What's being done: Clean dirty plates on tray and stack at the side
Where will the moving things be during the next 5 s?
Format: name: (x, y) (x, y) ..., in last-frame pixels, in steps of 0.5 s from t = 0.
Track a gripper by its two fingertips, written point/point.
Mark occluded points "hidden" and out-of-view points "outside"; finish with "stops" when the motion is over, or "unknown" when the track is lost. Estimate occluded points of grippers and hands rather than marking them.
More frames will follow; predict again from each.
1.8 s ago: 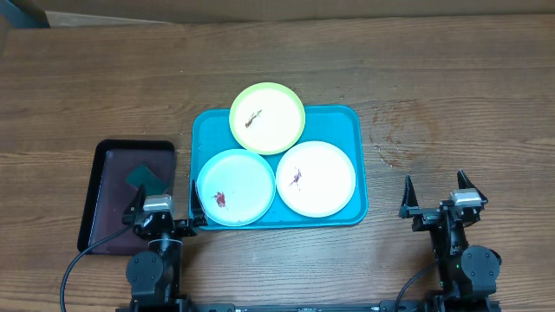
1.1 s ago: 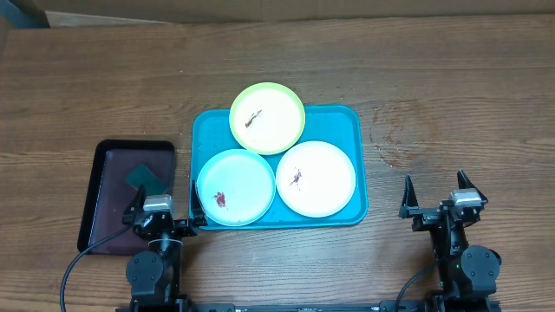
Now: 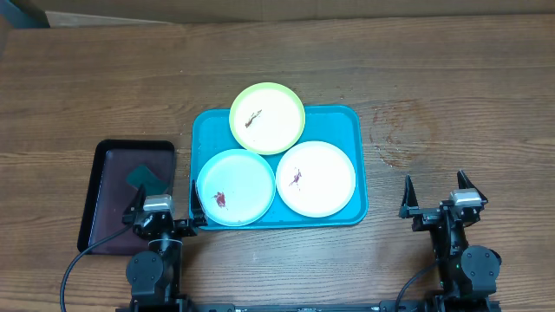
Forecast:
robot's left gripper: (145, 186)/(192, 182) (145, 186)/(192, 182) (145, 186)/(192, 182) (156, 183)/(201, 182) (192, 185)/(213, 182) (173, 180)/(205, 180) (120, 176)/(162, 151) (94, 173)/(136, 144) (92, 186)/(125, 153) (101, 200)/(129, 165) (105, 201)/(131, 167)

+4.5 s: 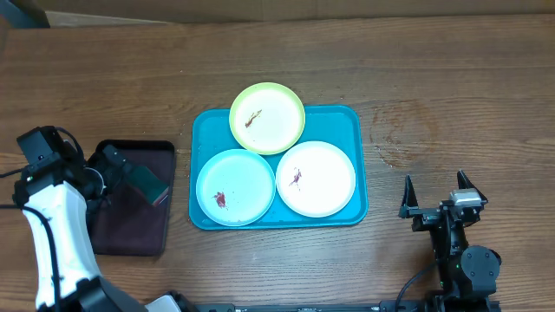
robot's left gripper: (101, 200)/(129, 165) (105, 201)/(131, 167) (105, 200)/(131, 166) (105, 200)/(131, 165) (105, 200)/(131, 165) (119, 192)/(146, 161) (127, 200)/(149, 171) (131, 203)/(153, 173) (138, 193)/(147, 182) (139, 209)/(158, 184) (135, 205)/(154, 181)

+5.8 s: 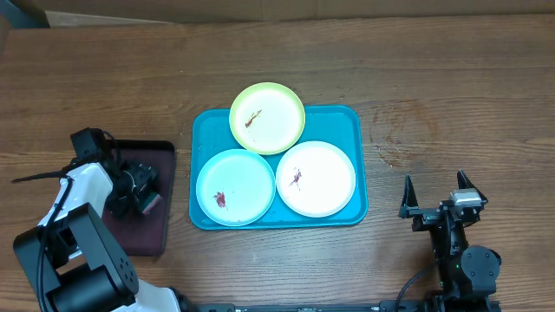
green and pink sponge: (142, 192) (141, 191) (141, 194) (134, 184) (129, 185) (123, 179) (115, 160) (116, 161) (112, 160) (127, 178) (114, 149)
robot's left gripper: (129, 206)/(151, 179) (139, 193)/(139, 192) (130, 203)/(147, 182) (136, 188)/(136, 188) (110, 161)/(111, 161) (122, 183)/(122, 183) (134, 184)/(134, 184) (93, 144)/(93, 144) (119, 173)/(120, 172) (106, 156)/(107, 155) (105, 149)/(106, 148)

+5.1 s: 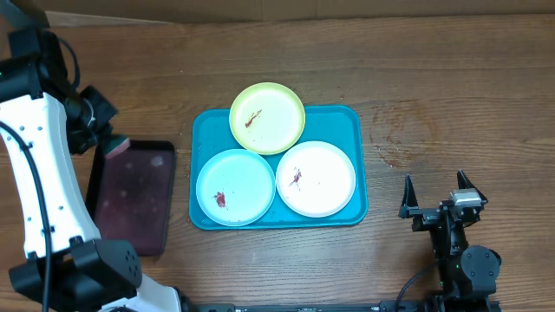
green and pink sponge: (110, 140) (202, 160) (247, 183) stops
robot's left gripper: (110, 134)/(110, 133) (222, 156)/(222, 156) (245, 177)/(250, 175) (244, 179)/(255, 173) (187, 155)/(223, 134) (167, 156)/(209, 139) (153, 153)/(195, 134) (149, 157)/(190, 137) stops
robot's right gripper: (408, 176)/(457, 172) (408, 176)/(457, 172) (408, 176)/(457, 172) (407, 176)/(457, 172) (407, 176)/(457, 172) (407, 176)/(457, 172) (409, 176)/(459, 172) (398, 177)/(447, 165) (376, 240)/(420, 193) (378, 177)/(414, 129) (363, 140)/(372, 103)

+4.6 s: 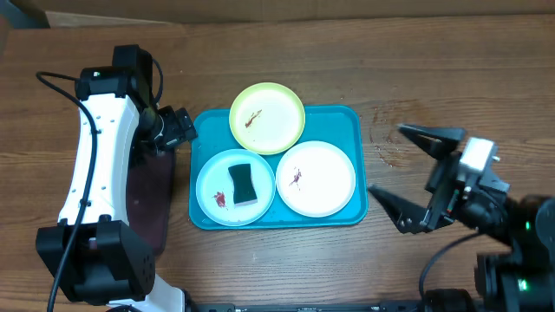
robot's left gripper: (148, 161)/(189, 141) (148, 161)/(189, 141) (148, 161)/(189, 141) (148, 163)/(190, 143) (148, 162)/(190, 142) (150, 161)/(191, 141) (150, 161)/(191, 141) (155, 161)/(195, 140) (182, 169)/(215, 152) (222, 180)/(244, 170) (230, 185)/(250, 175)
robot's right gripper: (368, 186)/(394, 127) (362, 113)/(374, 97) (331, 110)/(372, 105) (291, 128)/(311, 126) (270, 154)/(287, 150) (265, 167)/(277, 163) (265, 167)/(276, 163) (269, 169)/(277, 167) (272, 170)/(276, 169) stops

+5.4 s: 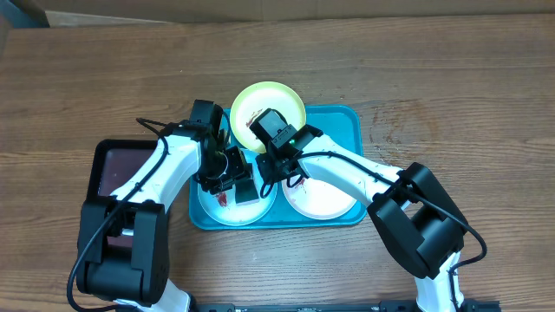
green and pink sponge: (245, 185) (245, 185) (245, 185) (245, 185) (241, 187) (231, 193) (211, 182) (222, 182) (225, 186) (202, 177) (187, 166)
robot's left gripper: (232, 186)/(250, 177) (234, 184)/(249, 176) (236, 184)/(251, 177) (235, 184)/(248, 178) (240, 184)/(244, 182) (225, 191)/(225, 191) (193, 188)/(194, 188) (228, 168)/(228, 167) (228, 180)/(228, 180) (189, 180)/(189, 180) (212, 157)/(212, 157)

